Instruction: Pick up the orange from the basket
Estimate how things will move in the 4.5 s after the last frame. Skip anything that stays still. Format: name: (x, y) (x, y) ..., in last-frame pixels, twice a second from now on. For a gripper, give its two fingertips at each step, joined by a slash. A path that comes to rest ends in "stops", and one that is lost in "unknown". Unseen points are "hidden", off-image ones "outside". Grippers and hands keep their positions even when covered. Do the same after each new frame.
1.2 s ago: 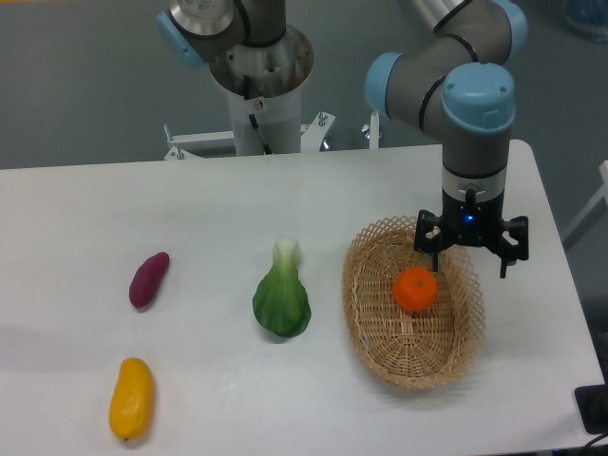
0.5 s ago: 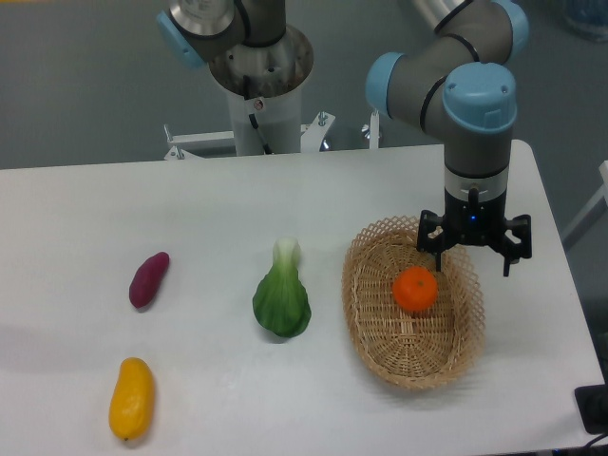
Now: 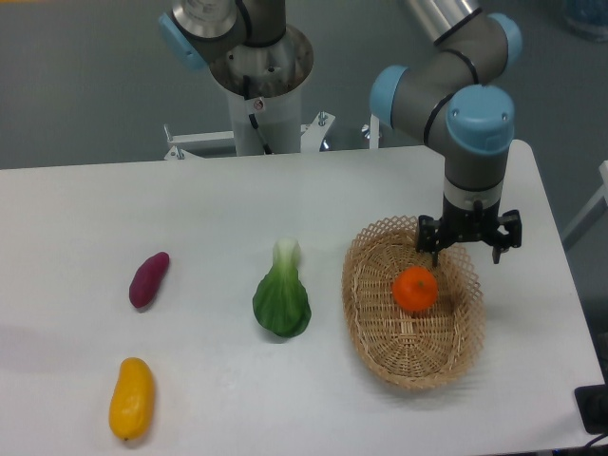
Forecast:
orange: (415, 289) (415, 289) (415, 289) (415, 290) (415, 291) (421, 292) (434, 290) (433, 277) (423, 261) (423, 258)
gripper: (494, 257)/(438, 259) (458, 277)/(406, 276) (444, 284)/(393, 283) (438, 284)/(390, 284) (434, 286)/(395, 286) (434, 288)/(400, 287) (471, 281)/(431, 280) (457, 281)/(413, 278) (444, 256)/(401, 249) (444, 258)/(401, 250)

